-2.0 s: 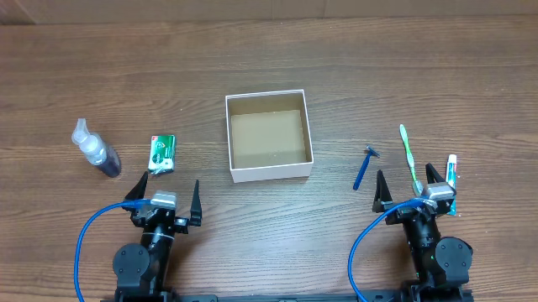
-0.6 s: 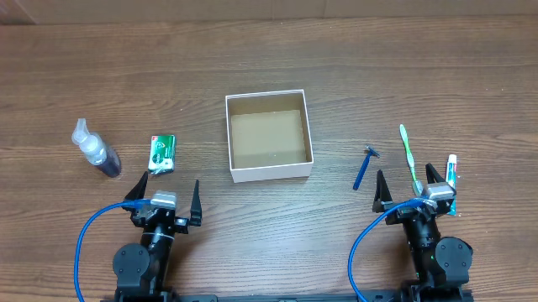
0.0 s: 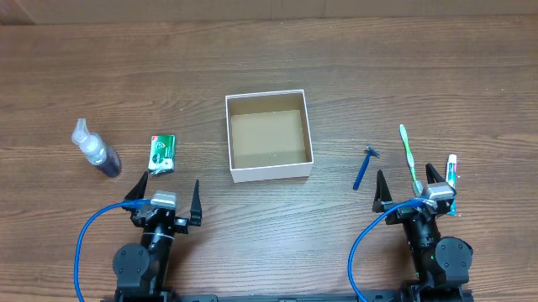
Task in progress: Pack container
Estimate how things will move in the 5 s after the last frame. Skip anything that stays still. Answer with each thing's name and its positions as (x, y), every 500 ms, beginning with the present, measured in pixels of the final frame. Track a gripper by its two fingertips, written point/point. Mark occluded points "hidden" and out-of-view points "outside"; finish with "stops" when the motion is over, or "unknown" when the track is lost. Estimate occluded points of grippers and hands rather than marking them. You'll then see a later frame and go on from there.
robot's left gripper: (149, 174)/(195, 181) (149, 174)/(195, 181) (149, 174)/(195, 181) (148, 174)/(195, 181) (141, 183)/(187, 183) (98, 179)/(153, 168) (104, 164)/(156, 151) (57, 155)/(103, 131) (68, 154)/(110, 135) (83, 153)/(117, 137) (94, 148)/(108, 142)
robot's right gripper: (380, 172)/(425, 166) (380, 172)/(425, 166) (380, 172)/(425, 166) (380, 172)/(425, 166) (379, 174)/(421, 171) (385, 156)/(428, 159) (372, 153)/(413, 161) stops

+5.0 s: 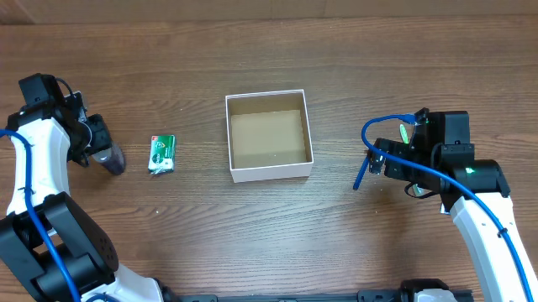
white cardboard box: (269, 136) (269, 136) (269, 136) (271, 134) (272, 133) (272, 133) (271, 136) (270, 139) (260, 139) (249, 137) (248, 137)
clear pump bottle with dark liquid: (101, 148) (118, 125) (207, 113) (283, 106) (285, 108) (284, 111) (284, 113) (284, 114) (280, 117) (273, 118) (272, 118)
robot's left gripper: (94, 148)/(108, 142) (111, 118)/(127, 114) (230, 70)/(247, 71) (275, 97)/(290, 97) (268, 99)/(301, 100) (257, 119)/(284, 118) (257, 149)/(257, 149) (248, 173)/(248, 173) (230, 172)/(230, 172) (208, 159)/(208, 159) (225, 145)/(225, 145)

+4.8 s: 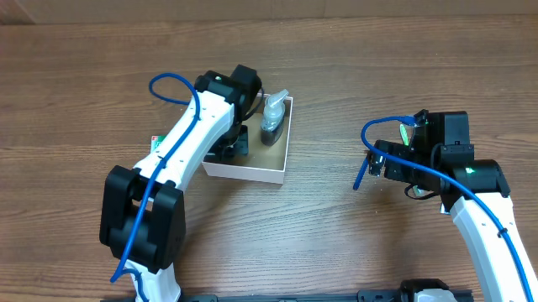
robot's left gripper: (217, 158)/(217, 158) (199, 123)/(199, 123) (196, 141)/(196, 141) (203, 152)/(203, 152) (207, 152)/(207, 152) (211, 152)/(211, 152) (204, 156)/(204, 156) (114, 135)/(158, 120) (137, 153)/(176, 143) (153, 160)/(182, 154) (162, 162)/(175, 159)

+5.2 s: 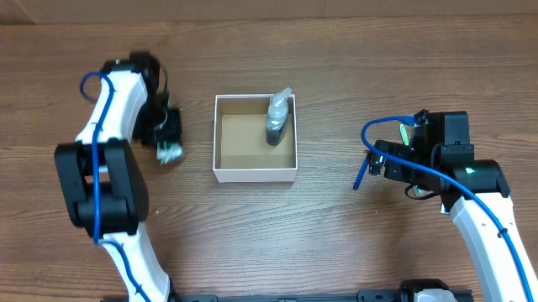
green soap packet: (167, 144) (234, 99) (242, 122) (244, 129) stops
blue razor: (365, 167) (365, 167) (365, 167) (365, 167) (365, 167) (365, 167) (367, 170) (375, 176) (377, 179) hidden hidden
robot's left gripper: (164, 146)/(178, 143) (229, 98)/(245, 99) (230, 118)/(256, 120) (194, 85)/(232, 86) (112, 81)/(160, 72) (117, 82)/(164, 73) (112, 82)/(169, 73) stops
robot's right gripper: (369, 156)/(409, 165) (369, 156)/(409, 165) (369, 156)/(409, 165) (371, 147)/(412, 156) (358, 146)/(396, 158) (353, 161)/(388, 179) (362, 170)/(389, 183) (375, 177)/(379, 179) (378, 170)/(379, 171) (291, 133)/(292, 132) (263, 157)/(281, 138)

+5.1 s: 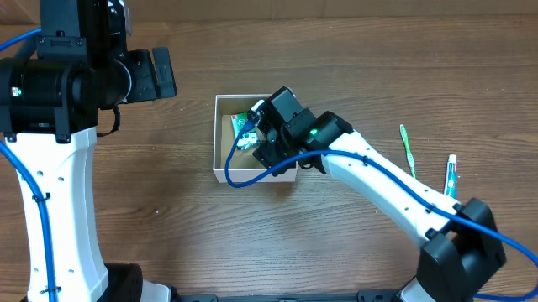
green toothbrush: (411, 160) hidden (411, 160) (409, 161) (407, 161) (400, 155) (369, 122) (327, 104) (258, 140) (250, 169) (250, 169)
robot's right gripper: (265, 157)/(286, 136) (383, 101)/(436, 96) (393, 141)/(433, 148) (384, 154)/(421, 161) (387, 160)/(416, 166) (398, 163)/(404, 164) (400, 160)/(401, 160) (309, 109)/(310, 108) (258, 147)/(265, 139) (275, 132)/(289, 121) (333, 118)/(336, 117)

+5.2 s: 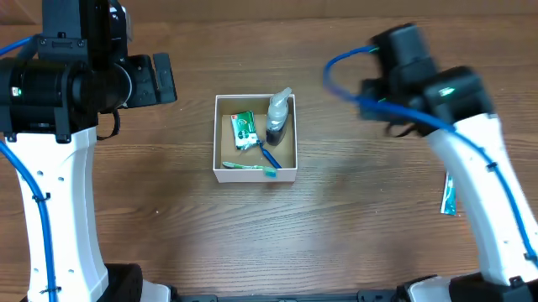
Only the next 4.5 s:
teal toothpaste tube: (450, 185) (450, 185) (450, 185) (448, 182) (443, 156) (343, 133) hidden (250, 163) stops
robot's right gripper: (387, 101)/(387, 101) (458, 138)/(486, 157) (430, 171)/(460, 194) (440, 181)/(447, 186) (439, 164)/(440, 164) (339, 127)/(340, 127) (271, 146)/(271, 145) (257, 157)/(270, 132) (275, 173)/(293, 143) (264, 186)/(281, 161)

